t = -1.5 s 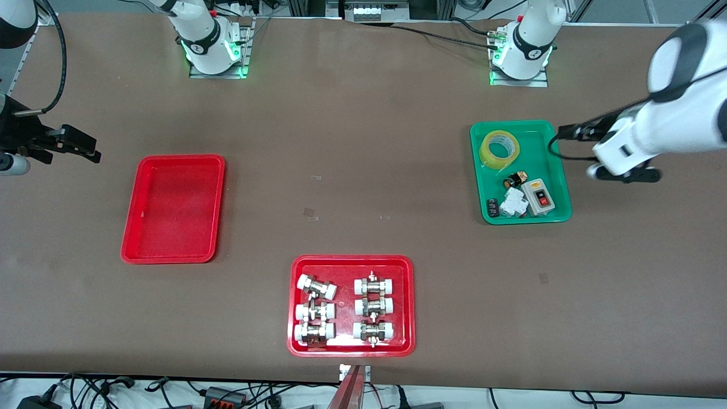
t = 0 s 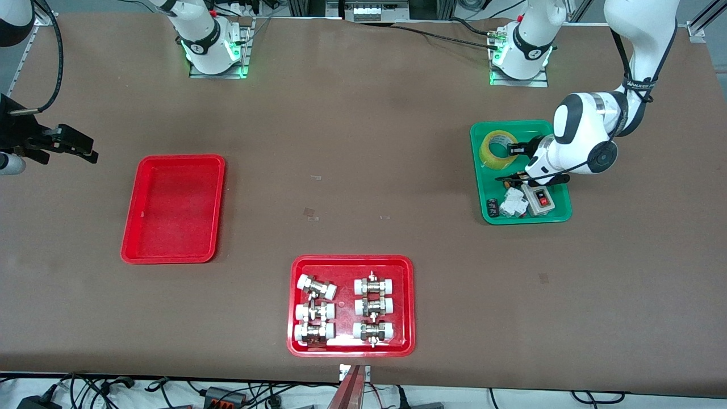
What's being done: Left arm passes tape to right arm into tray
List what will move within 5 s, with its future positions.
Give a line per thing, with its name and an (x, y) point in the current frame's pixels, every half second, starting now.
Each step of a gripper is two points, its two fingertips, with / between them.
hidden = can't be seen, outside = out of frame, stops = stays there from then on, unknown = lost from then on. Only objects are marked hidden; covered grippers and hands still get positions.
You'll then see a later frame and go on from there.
yellow tape roll: (499, 149) (470, 147) (440, 145) (399, 142) (309, 138) (309, 159) (319, 167) stops
robot's left gripper: (508, 148)/(521, 146) (512, 149)/(518, 148) (519, 163)/(525, 163) (412, 134)/(419, 137) (329, 137)/(337, 139) (328, 156)/(336, 157) (336, 163)/(343, 164) stops
robot's right gripper: (49, 160)/(94, 159) (49, 160)/(93, 159) (49, 160)/(94, 160) (81, 168)/(124, 165) (162, 165)/(196, 154) (242, 160)/(266, 142) (277, 172)/(301, 154) (283, 177)/(306, 157) (292, 179)/(314, 160) (302, 176)/(316, 163) (303, 176)/(316, 164)

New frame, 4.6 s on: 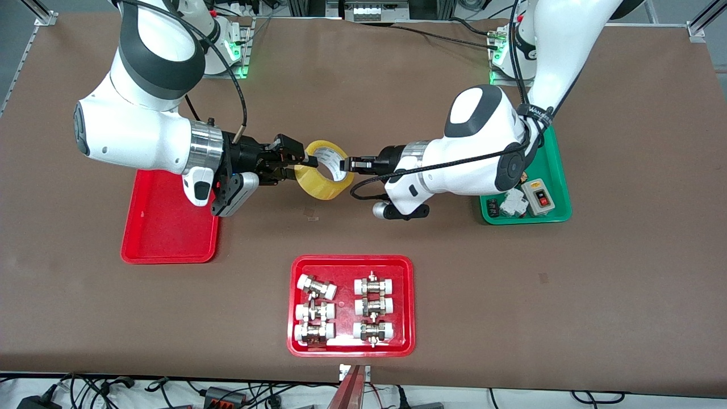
yellow tape roll: (324, 169) (324, 170) (320, 175) (273, 206) (234, 205) (194, 204) (182, 203) (182, 204) (178, 202) (173, 202) (170, 208)
robot's left gripper: (340, 166)/(347, 167) (340, 166)/(348, 166) (393, 161)/(421, 162) (498, 180)/(532, 187) (549, 160)/(587, 172) (569, 116)/(614, 126) (606, 131)/(653, 136) (610, 133)/(657, 139) (605, 136)/(652, 142) (607, 142)/(655, 149) (612, 143)/(661, 149)
robot's right gripper: (302, 176)/(316, 164) (303, 176)/(316, 163) (301, 179)/(315, 167) (251, 209)/(262, 204) (171, 218)/(177, 220) (164, 206)/(168, 208) (168, 203)/(171, 205) (167, 204)/(170, 205) (157, 202)/(164, 203) (156, 202)/(164, 201) (147, 209)/(161, 204)

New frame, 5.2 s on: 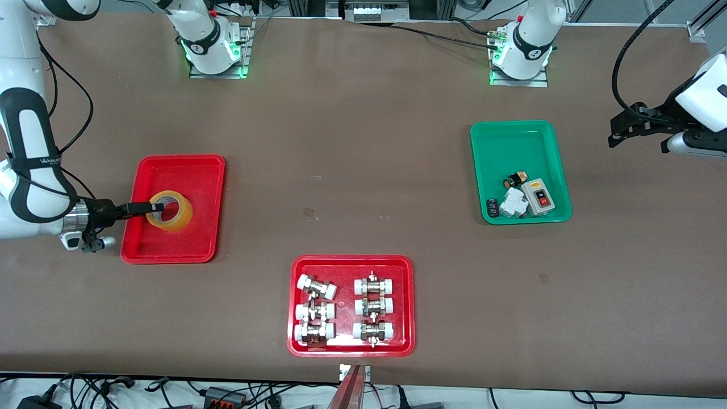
robot's right gripper: (146, 212)/(162, 207) (104, 212)/(137, 210) (56, 193)/(100, 192) (40, 184)/(86, 185) (21, 182)/(69, 184) (41, 171)/(86, 173) (41, 157)/(86, 159) (42, 157)/(88, 159) (41, 157)/(86, 159) (45, 155)/(89, 156) (47, 152)/(91, 154)

